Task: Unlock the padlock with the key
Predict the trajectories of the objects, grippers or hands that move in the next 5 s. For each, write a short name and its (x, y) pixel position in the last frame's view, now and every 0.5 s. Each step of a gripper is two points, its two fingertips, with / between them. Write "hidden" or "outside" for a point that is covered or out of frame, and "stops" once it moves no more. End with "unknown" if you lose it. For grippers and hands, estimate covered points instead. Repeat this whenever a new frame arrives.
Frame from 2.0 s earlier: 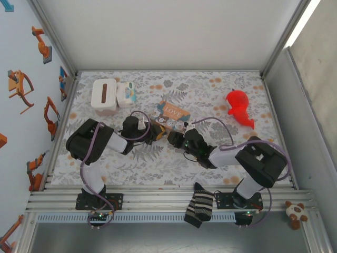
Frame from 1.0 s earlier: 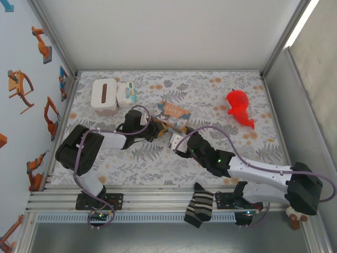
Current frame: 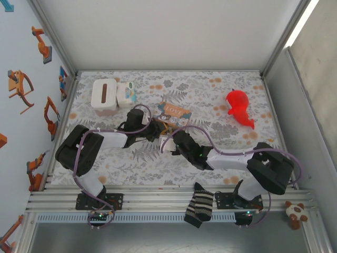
orange LOVE box with cartoon animals: (172, 116) (172, 116) (172, 116) (172, 116) (173, 116) (174, 115) (175, 115) (178, 115) (178, 115) (179, 116) (185, 116)
small blue padlock with key: (167, 132) (167, 132) (167, 132) hidden hidden hidden hidden hidden hidden hidden (185, 134)
robot's left gripper: (167, 130)/(168, 130) (167, 131)/(168, 130) (167, 131)/(168, 130) (168, 131)/(168, 130) (167, 129)/(168, 128) (168, 128)/(169, 127) (168, 128)/(169, 127) (171, 132)/(172, 131) (168, 134)/(173, 128) (151, 127)/(155, 121) (149, 129)/(155, 123)
robot's right gripper: (170, 140)/(172, 131) (169, 139)/(170, 134) (169, 138)/(170, 135) (168, 135)/(168, 133) (168, 132)/(168, 132) (169, 131)/(169, 131) (170, 131)/(170, 131) (172, 135)/(172, 135) (173, 136)/(173, 136) (176, 137)/(176, 137) (186, 141)/(187, 141)

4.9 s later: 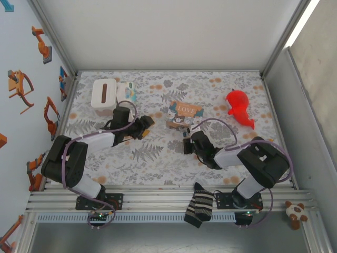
robot's left gripper: (149, 130)/(155, 123) (153, 120)/(159, 114) (161, 117)/(169, 113) (168, 122)/(175, 119) (166, 123)/(174, 120) stops
robot's right gripper: (185, 140)/(185, 139) (188, 142)/(191, 141) (188, 137)/(197, 137) (189, 126)/(198, 128) (190, 123)/(198, 125) (185, 129)/(192, 131) (182, 125)/(187, 126) (180, 125)/(184, 126) (183, 126)/(185, 127) (185, 127)/(186, 128) (187, 128)/(187, 128)

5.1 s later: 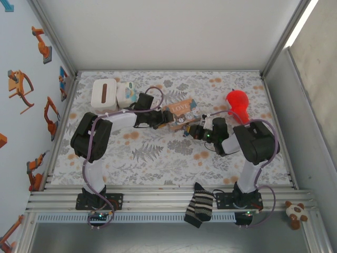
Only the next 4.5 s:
small blue padlock with key: (186, 134) (191, 131) (197, 129) (194, 137) (189, 149) (185, 159) stops
robot's left gripper: (166, 124)/(173, 121) (166, 125)/(173, 122) (163, 125)/(171, 122) (141, 113)/(151, 111) (120, 117)/(133, 115) (104, 116)/(121, 113) (77, 115)/(98, 109) (80, 123)/(100, 118) (92, 119)/(110, 118) (91, 120)/(109, 118)
robot's right gripper: (188, 128)/(188, 128) (192, 125)/(192, 125) (200, 124)/(200, 124) (200, 129)/(200, 129) (185, 154)/(185, 154) (188, 141)/(196, 141) (224, 120)/(245, 121) (230, 124)/(248, 127) (229, 117)/(246, 119) (229, 115)/(247, 118)

